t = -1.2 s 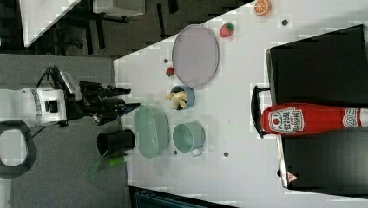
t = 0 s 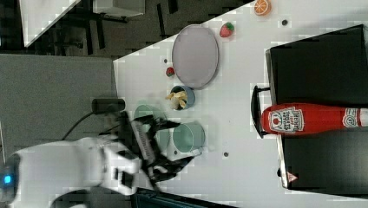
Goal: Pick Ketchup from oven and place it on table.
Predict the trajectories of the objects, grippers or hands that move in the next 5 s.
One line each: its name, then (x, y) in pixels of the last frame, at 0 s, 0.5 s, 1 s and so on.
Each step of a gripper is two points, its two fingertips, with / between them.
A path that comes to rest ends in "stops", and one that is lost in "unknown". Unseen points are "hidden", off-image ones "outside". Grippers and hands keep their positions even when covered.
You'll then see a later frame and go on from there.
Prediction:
red ketchup bottle: (314, 119) (314, 119) (314, 119) (312, 118) (296, 112) (261, 112) (217, 116) (205, 117) (229, 113) (230, 108) (231, 106)
black two-finger gripper: (180, 124)/(194, 157) (231, 106)/(245, 144) (270, 99)/(282, 138) (288, 107)/(294, 142) (267, 103)/(274, 134) (235, 105)/(242, 133) (197, 112)/(204, 134) (190, 114)/(195, 132) (214, 109)/(219, 127) (206, 103)/(212, 125) (179, 98)/(186, 125)

